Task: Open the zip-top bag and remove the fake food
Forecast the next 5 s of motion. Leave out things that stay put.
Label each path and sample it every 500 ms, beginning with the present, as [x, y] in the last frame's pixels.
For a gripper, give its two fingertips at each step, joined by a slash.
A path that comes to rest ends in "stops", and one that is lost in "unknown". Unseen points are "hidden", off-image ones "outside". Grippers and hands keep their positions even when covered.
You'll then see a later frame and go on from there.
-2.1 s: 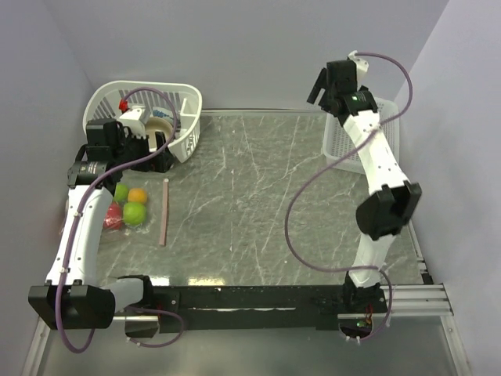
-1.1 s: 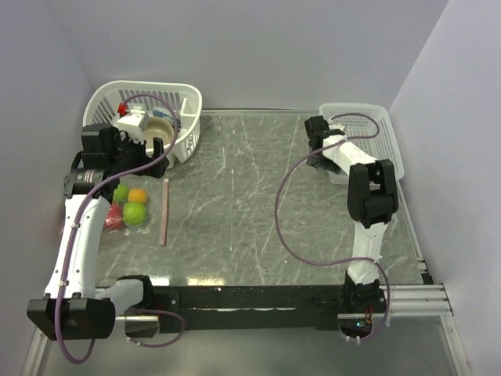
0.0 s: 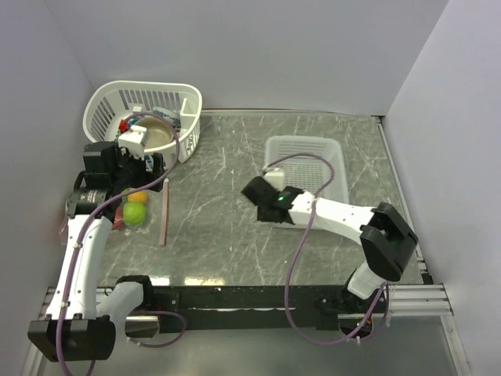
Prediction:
small white perforated basket: [306, 181] [274, 190] stops
clear zip-top bag with pink seal: [114, 213] [114, 213] [114, 213] [116, 211] [130, 208] [187, 193] [190, 200] [181, 209] [179, 212] [183, 223] [190, 217]
green toy apple: [135, 213] [135, 215] [136, 218] [139, 222] [148, 217] [183, 197] [180, 208] [176, 217] [173, 220] [185, 233] [185, 224]
toy orange: [137, 197] hidden hidden [139, 197] hidden [201, 183] [201, 197] [188, 198] [184, 199] [179, 213] [186, 207]
small green toy lime: hidden hidden [119, 192] [121, 193] hidden [210, 184] [213, 201] [199, 204] [197, 206] [199, 209] [205, 201]
red toy fruit: [106, 215] [103, 213] [103, 212] [106, 209] [120, 209] [190, 208] [191, 216] [183, 229] [182, 234] [191, 242] [201, 230]
white toy radish: hidden [76, 210] [76, 210] [81, 206] [92, 202] hidden hidden hidden hidden [164, 228] hidden
orange-red toy mango: hidden [82, 233] [82, 233] [83, 226] [97, 218] [166, 211] hidden [162, 241] [162, 247] [169, 253] [183, 244]
robot's left gripper: [139, 166]/[166, 173] [135, 199]/[160, 208] [133, 204]/[157, 213] [158, 209]/[163, 212] [169, 200]/[169, 200] [183, 180]/[183, 180] [181, 189]/[181, 189] [174, 190]/[174, 190] [171, 191]/[171, 191] [164, 181]/[182, 204] [181, 158]/[198, 182]
robot's right gripper: [263, 215]/[270, 215] [233, 231]/[254, 229] [236, 212]/[261, 211] [239, 208]/[264, 207] [240, 207]/[264, 206] [224, 209]/[247, 204] [223, 210]/[244, 196] [208, 196]/[225, 178] [199, 186]/[210, 170] [197, 186]/[197, 186] [203, 180]/[203, 180]

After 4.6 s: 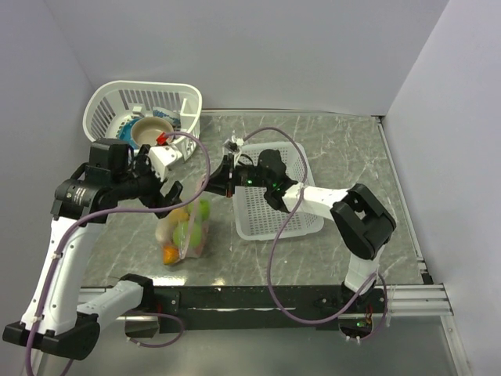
clear zip-top bag with pink seal: [184, 225] [191, 215] [190, 213] [190, 212] [188, 203] [192, 212] [193, 212] [192, 218] stops
green toy apple: [187, 235] [185, 222] [177, 216] [175, 212] [173, 204] [181, 219] [177, 217] [177, 225] stops
toy orange: [179, 215] [187, 206] hidden [188, 197] [186, 188] [193, 199] [192, 201] [193, 208] stops
small green toy lime: [200, 210] [206, 200] [209, 199] [209, 200] [206, 189] [215, 201] [212, 207] [213, 217] [213, 219] [209, 219] [206, 217]
red toy fruit: [193, 243] [202, 228] [197, 227] [196, 227] [194, 217] [204, 230] [196, 230] [195, 239] stops
orange-red toy mango: [171, 254] [185, 243] [180, 238] [178, 236] hidden hidden hidden hidden hidden hidden hidden
robot's left gripper: [164, 178]/[182, 201] [186, 161]/[202, 186] [189, 180]/[203, 199] [187, 174]/[190, 177] [189, 174]/[189, 174] [196, 183]/[196, 183] [195, 194]/[195, 194] [197, 202]/[197, 202] [197, 202]/[197, 202] [191, 188]/[196, 205] [196, 187]/[200, 198]
robot's right gripper: [198, 187]/[198, 187] [203, 179]/[203, 179] [203, 175]/[203, 175] [199, 180]/[199, 180] [209, 188]/[222, 162] [217, 184]/[230, 159] [217, 210]/[218, 179] [215, 205]/[216, 174] [207, 195]/[206, 180] [200, 187]/[200, 187] [196, 189]/[196, 189]

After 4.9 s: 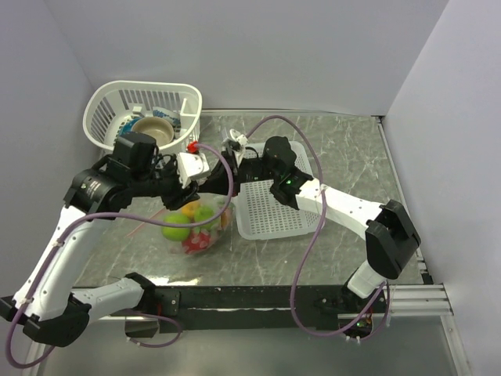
clear zip-top bag with pink seal: [191, 221] [190, 220] [186, 219] [187, 222] [188, 222] [188, 222] [190, 221] [192, 213] [193, 204] [186, 183] [182, 180]
green toy apple: [176, 227] [174, 226] [168, 226] [170, 231] [171, 233] [172, 233] [174, 231] [175, 222] [174, 211] [168, 188] [167, 188]
toy orange: [190, 208] [189, 208] [186, 208] [187, 209] [188, 209] [188, 209] [191, 207] [194, 200] [195, 194] [188, 174] [185, 171]
small green toy lime: [207, 217] [204, 218] [204, 219] [206, 214] [207, 212] [207, 212] [209, 210] [210, 205] [212, 198] [206, 180] [204, 175]
red toy fruit: [196, 239] [195, 238] [187, 238] [193, 238] [196, 238] [196, 238] [198, 236] [198, 229] [197, 222] [188, 202] [188, 198]
robot's left gripper: [196, 184]/[201, 197] [194, 196]/[194, 196] [191, 198]/[191, 198] [189, 189]/[194, 203] [197, 179]/[202, 194] [203, 183]/[203, 186] [198, 182]/[199, 183] [192, 183]/[193, 185] [186, 185]/[187, 186] [146, 175]/[147, 176] [127, 184]/[128, 186]
robot's right gripper: [196, 189]/[196, 189] [197, 195]/[196, 181] [197, 196]/[196, 181] [196, 190]/[196, 190] [196, 190]/[196, 190] [196, 190]/[196, 190] [198, 188]/[198, 188] [199, 183]/[199, 183] [201, 172]/[201, 172] [206, 150]/[206, 150] [199, 149]/[199, 149]

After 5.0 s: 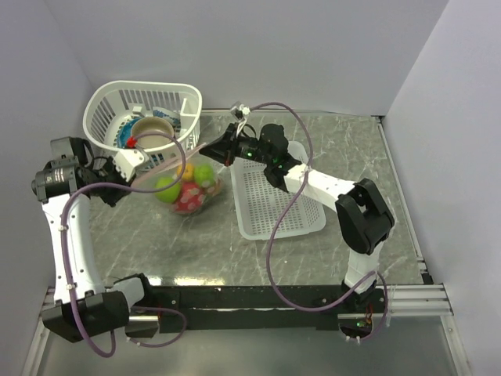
clear zip-top bag with pink seal: [182, 181] [193, 209] [199, 219] [205, 225] [209, 236] [203, 232] [189, 222] stops
green toy apple: [168, 189] [186, 224] [187, 233] [196, 237] [203, 248] [205, 244] [196, 230] [196, 229] [197, 229] [200, 228] [202, 227]
toy orange: [186, 172] [195, 192] [205, 201] [213, 207] [216, 222] [210, 221] [195, 209] [194, 207] [196, 207] [199, 208] hidden
small green toy lime: [204, 175] [214, 194] [222, 211] [226, 220] [228, 231] [221, 224] hidden hidden hidden hidden hidden
red toy fruit: [189, 198] [195, 211] [197, 216] [198, 218] [200, 226] [192, 224] [174, 216] [172, 217] [173, 217] [176, 219] [178, 223]
white toy radish: hidden [187, 191] [197, 190] [203, 193] [208, 202] [193, 199] [165, 191] [159, 194] [160, 194] [169, 191] [171, 193]
orange-red toy mango: hidden [176, 212] [180, 206] [183, 204] [186, 206] [174, 208] [150, 209] [147, 212] [148, 212] [151, 210] [154, 215]
robot's left gripper: [130, 189]/[131, 191] [136, 164]/[152, 181] [174, 178]/[184, 188] [192, 173]/[202, 183] [197, 190]/[203, 196] [190, 198]/[190, 198] [143, 196]/[143, 196] [137, 202]/[137, 202] [129, 197]/[147, 205] [151, 201]/[162, 205] [154, 205]/[163, 210]
robot's right gripper: [200, 150]/[200, 150] [220, 188]/[220, 188] [227, 226]/[233, 218] [239, 248]/[252, 229] [246, 256]/[260, 237] [239, 256]/[254, 235] [231, 254]/[246, 232] [218, 252]/[233, 231] [212, 239]/[223, 226] [198, 241]/[214, 221] [197, 245]/[213, 225]

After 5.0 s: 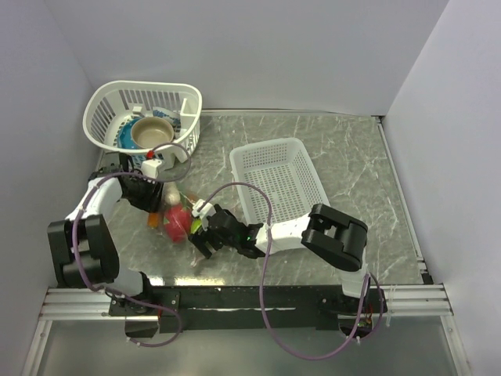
clear zip-top bag with pink seal: [187, 222] [188, 222] [185, 221] [176, 218] stops
green toy apple: [202, 227] [202, 227] [203, 225] [224, 213] [270, 189] [259, 176] [260, 169] stops
red toy fruit: [178, 223] [177, 224] [174, 224] [164, 221] stops
white toy radish: [171, 193] [168, 193] [166, 193] [156, 190] [165, 190] [162, 191] [157, 193] stops
orange-red toy mango: [154, 215] [157, 217] [154, 215] [143, 209] [148, 204] [147, 209] [145, 212] stops
robot's left gripper: [154, 205]/[163, 209] [159, 206]/[159, 206] [153, 203]/[153, 203] [130, 196]/[130, 196] [138, 190]/[138, 190] [140, 196]/[140, 196] [137, 208]/[137, 208] stops
robot's right gripper: [197, 245]/[213, 225] [196, 244]/[211, 226] [195, 244]/[210, 226] [212, 230]/[230, 210] [263, 181]/[288, 176] [255, 189]/[280, 185] [228, 212]/[238, 205] [209, 233]/[215, 227] [195, 237]/[209, 223] [182, 241]/[199, 221] [188, 233]/[197, 224]

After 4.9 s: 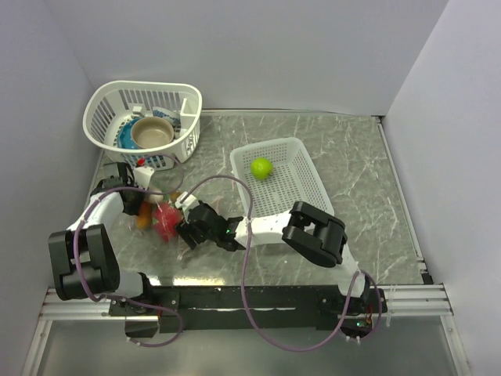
clear zip-top bag with pink seal: [175, 217] [178, 216] [182, 213] stops
toy orange: hidden [207, 219] hidden hidden [274, 214] [276, 211] [277, 210] [275, 212] [274, 210] [275, 210] [279, 210]
small green toy lime: hidden [189, 204] [197, 208] [205, 211] [203, 212] [200, 211] hidden hidden hidden [204, 201] [221, 204]
red toy fruit: [167, 221] [168, 222] [174, 224] [180, 227] [180, 226] [179, 225] [177, 224] [175, 221] stops
white toy radish: [153, 194] [153, 196] [168, 196] [183, 196] [170, 197] [166, 197] [165, 196] hidden hidden hidden hidden
orange-red toy mango: [144, 215] [145, 216] [153, 209] [160, 202] [159, 212] stops
robot's left gripper: [136, 209]/[136, 209] [136, 211]/[136, 211] [157, 176]/[157, 176] [159, 177]/[159, 177] [147, 217]/[147, 217] stops
robot's right gripper: [184, 236]/[198, 222] [203, 228]/[216, 216] [259, 190]/[276, 186] [265, 189]/[292, 187] [236, 209]/[258, 199] [212, 231]/[216, 228] [190, 234]/[210, 217] [192, 214]/[213, 199] [193, 217]/[213, 203] [200, 218]/[213, 209] [208, 217]/[222, 208]

